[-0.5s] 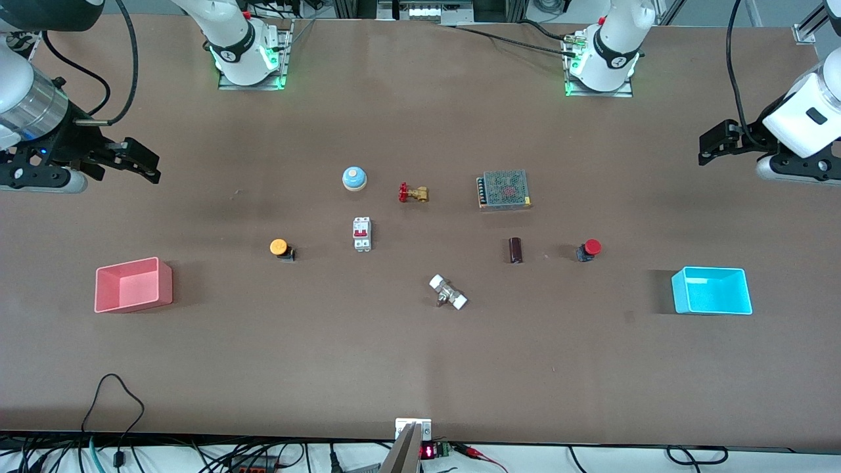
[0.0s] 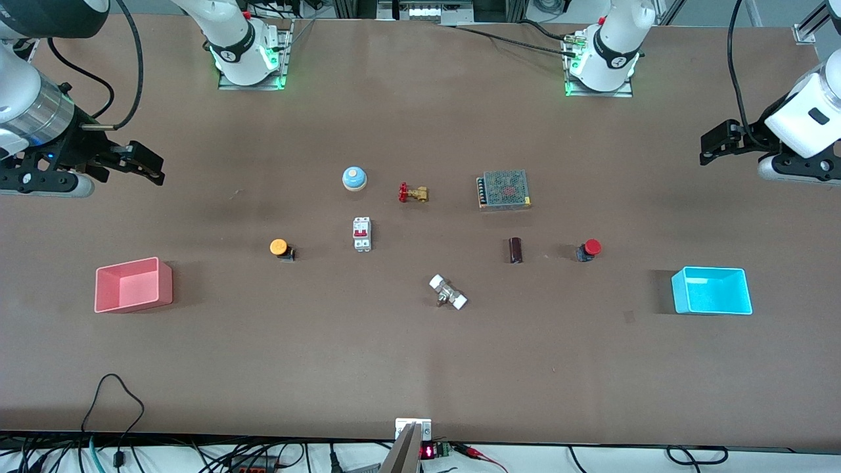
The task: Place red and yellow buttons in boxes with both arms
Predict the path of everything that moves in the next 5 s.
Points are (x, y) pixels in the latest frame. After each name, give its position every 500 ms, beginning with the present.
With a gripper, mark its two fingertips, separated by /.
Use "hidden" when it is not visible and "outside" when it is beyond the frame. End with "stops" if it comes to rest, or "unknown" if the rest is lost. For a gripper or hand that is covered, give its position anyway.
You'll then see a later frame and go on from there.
yellow push button: (281, 250) (281, 250) (281, 250) (281, 250) (281, 250) (281, 250) (281, 250) (281, 250) (280, 250) (223, 247) (116, 241)
robot's left gripper: (703, 161)/(757, 166) (703, 161)/(757, 166) (684, 165)/(735, 171) (646, 209)/(692, 214) (604, 253)/(643, 254) (577, 256)/(612, 257) (569, 254)/(600, 255) (577, 257)/(591, 257) (601, 260)/(615, 260) (687, 271)/(703, 270) (711, 289)/(726, 288)
robot's right gripper: (109, 179)/(160, 181) (134, 190)/(182, 191) (182, 211)/(227, 210) (228, 240)/(268, 238) (251, 246)/(287, 245) (260, 249)/(295, 248) (265, 251)/(300, 250) (275, 252)/(297, 251) (280, 253)/(293, 252) (233, 253)/(248, 250) (112, 247)/(129, 242)

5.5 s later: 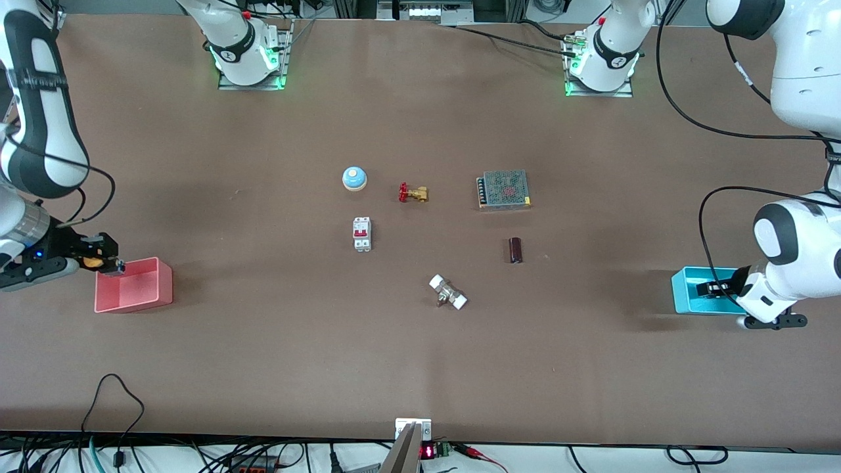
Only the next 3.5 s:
yellow push button: (97, 261) (114, 277) (125, 281) (129, 282) stops
robot's left gripper: (703, 293)/(717, 292) (696, 292)/(719, 290) (699, 287)/(734, 285) (718, 271)/(760, 271) (695, 229)/(746, 228) (722, 226)/(778, 224) (708, 170)/(761, 170) (712, 153)/(767, 153)
robot's right gripper: (101, 270)/(117, 265) (115, 284)/(130, 279) (126, 288)/(140, 284) (130, 288)/(144, 284) (121, 291)/(148, 284) (95, 283)/(133, 272) (72, 221)/(121, 214) (85, 183)/(137, 176)

